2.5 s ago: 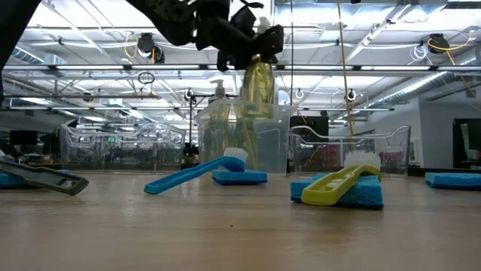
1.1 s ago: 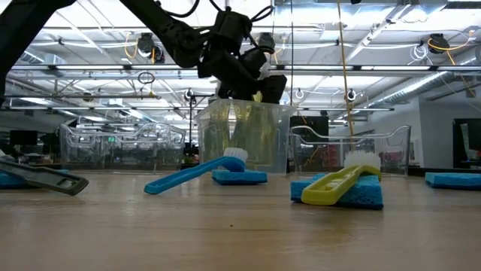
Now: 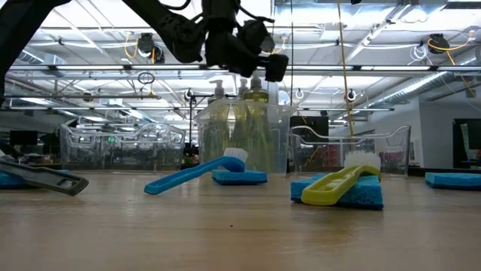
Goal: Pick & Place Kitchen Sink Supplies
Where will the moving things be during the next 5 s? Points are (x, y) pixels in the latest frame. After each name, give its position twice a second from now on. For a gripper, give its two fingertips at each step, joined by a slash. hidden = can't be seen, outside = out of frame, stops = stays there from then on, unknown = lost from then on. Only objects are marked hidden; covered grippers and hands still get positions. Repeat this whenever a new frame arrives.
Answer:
robot's left gripper: (257, 64)/(280, 69) outside outside outside outside outside outside outside outside outside outside

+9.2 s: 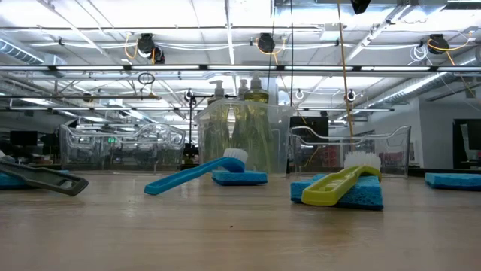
yellow soap pump bottle: hidden hidden (243, 2) (261, 12) (264, 19) (263, 25) (261, 33) (243, 44) (229, 57) (230, 76) (234, 91)
robot's left gripper: outside outside outside outside outside outside outside outside outside (129, 17)/(146, 13) (133, 14)/(147, 11)
robot's right gripper: outside outside outside outside outside outside outside outside (215, 26)/(229, 30) (219, 50)/(234, 54) (220, 65)/(238, 70)

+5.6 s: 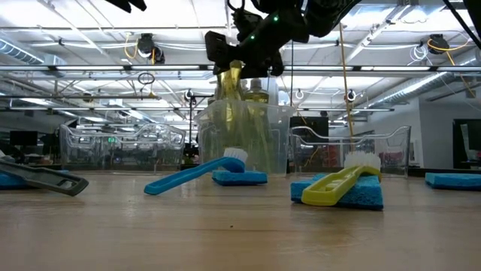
yellow soap pump bottle: (233, 97) (232, 107) (232, 108) (232, 108) (232, 108) (232, 108) (232, 108) (231, 109) (231, 110) (232, 113) (237, 120)
robot's right gripper: (216, 70)/(237, 75) (214, 83)/(233, 86) (213, 84)/(233, 86) (214, 84)/(233, 86) (214, 84)/(233, 86) (214, 84)/(233, 86) (214, 84)/(233, 86) (214, 85)/(232, 84) (214, 83)/(232, 82) (211, 80)/(235, 81) (210, 74)/(234, 73)

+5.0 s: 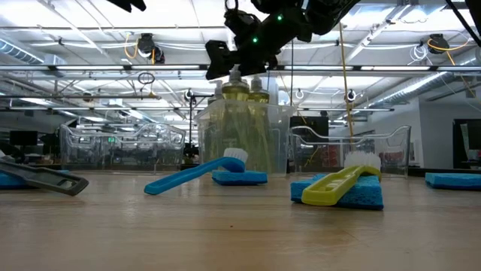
robot's left gripper: (133, 13)/(146, 10) (134, 13)/(146, 10) (134, 13)/(146, 10) (134, 14)/(146, 10) (143, 14)/outside (157, 20)/outside (149, 18)/outside stops
robot's right gripper: (210, 74)/(234, 73) (219, 58)/(242, 57) (222, 28)/(243, 28) outside outside/(317, 8) outside/(364, 8) (398, 10)/(379, 45) outside/(352, 32) outside/(362, 15) outside/(367, 12) outside/(347, 36)

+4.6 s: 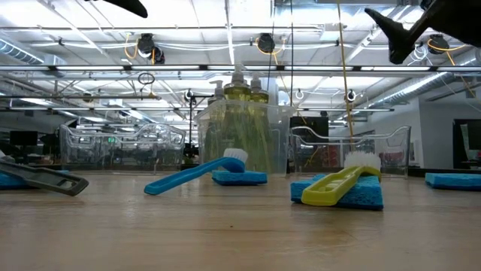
blue sponge: (457, 181) (457, 181) (457, 181) (457, 181) (457, 181) (457, 181) (457, 181) (457, 181) (457, 181) (440, 181) (411, 181)
robot's left gripper: (150, 18)/outside (151, 17)/outside (154, 16)/outside (131, 30)/(148, 17) (131, 29)/(145, 17) stops
robot's right gripper: outside/(365, 12) outside/(345, 39) outside/(333, 37) outside/(321, 48) outside (476, 79)/outside outside outside (472, 199)/outside outside outside

